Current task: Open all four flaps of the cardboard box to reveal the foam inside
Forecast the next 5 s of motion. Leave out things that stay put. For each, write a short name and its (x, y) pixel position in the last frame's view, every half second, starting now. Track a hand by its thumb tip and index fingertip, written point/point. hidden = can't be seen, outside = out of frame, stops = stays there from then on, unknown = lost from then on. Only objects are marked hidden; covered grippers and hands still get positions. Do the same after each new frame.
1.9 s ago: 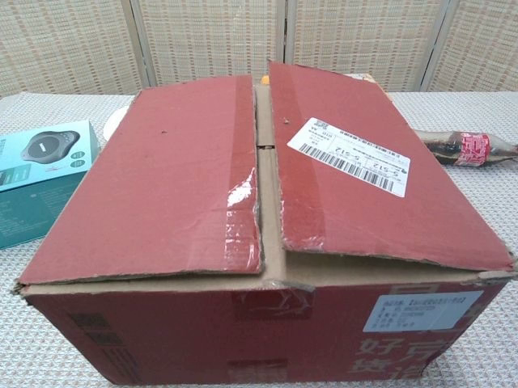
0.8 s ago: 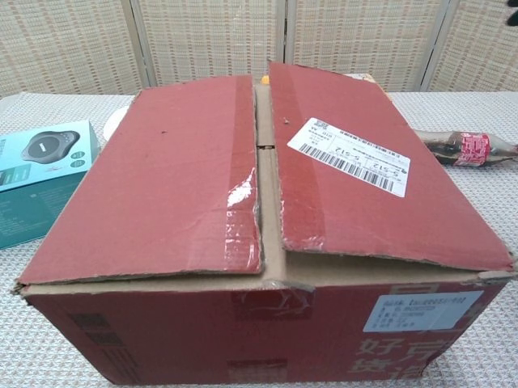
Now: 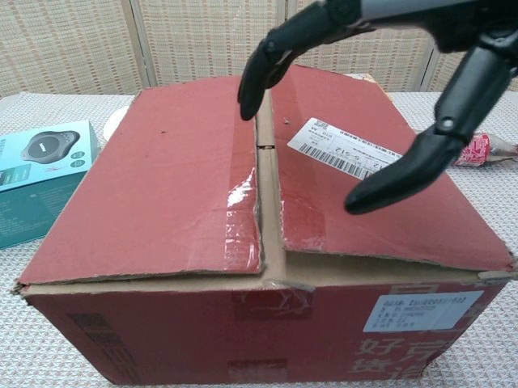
left robot hand: outside outside outside outside outside (35, 90)/(87, 10) (164, 77)/(238, 58) (236, 146)/(290, 130) (242, 198)/(268, 176) (256, 218)/(278, 183) (254, 224)/(263, 182)
right robot hand: (349, 206)/(247, 116) (289, 267)/(215, 182) (317, 266)/(255, 185) (381, 216)/(328, 136) (516, 105)/(514, 32) outside outside outside outside outside outside

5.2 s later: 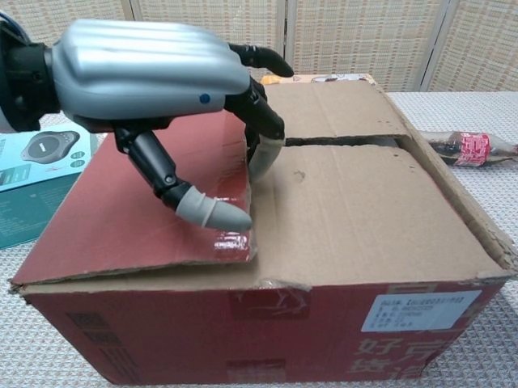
red cardboard box: (261, 225) (249, 222) stops
left robot hand: (248, 222)/(249, 179) (209, 105)/(210, 99) (101, 20)/(142, 13) outside (0, 24)/(34, 9) (7, 30)/(36, 21) (15, 40)/(37, 37) (11, 43)/(34, 40) (6, 39)/(29, 37) (0, 39)/(21, 37) (0, 43)/(18, 41)
right robot hand: outside outside outside outside outside outside (370, 139)/(303, 29) (331, 122)/(278, 43) (320, 25)/(279, 0) outside outside

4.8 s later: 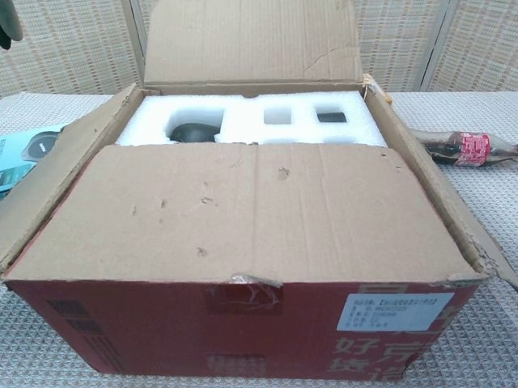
red cardboard box: (249, 222) (249, 222) (249, 222) (249, 222) (249, 222) (249, 224) (243, 230) stops
left robot hand: (0, 40)/(19, 38) (0, 47)/(17, 45) (0, 54)/(17, 51) (1, 61)/(19, 58) (1, 67)/(20, 65) (0, 69)/(17, 68) (1, 64)/(20, 63) (0, 54)/(20, 54) outside outside outside
right robot hand: outside outside outside (425, 150)/(362, 105) (386, 174)/(333, 132) (379, 193)/(330, 150) (380, 167)/(320, 135) (433, 53)/(330, 77) outside (450, 179)/(498, 101) (516, 174)/(441, 74)

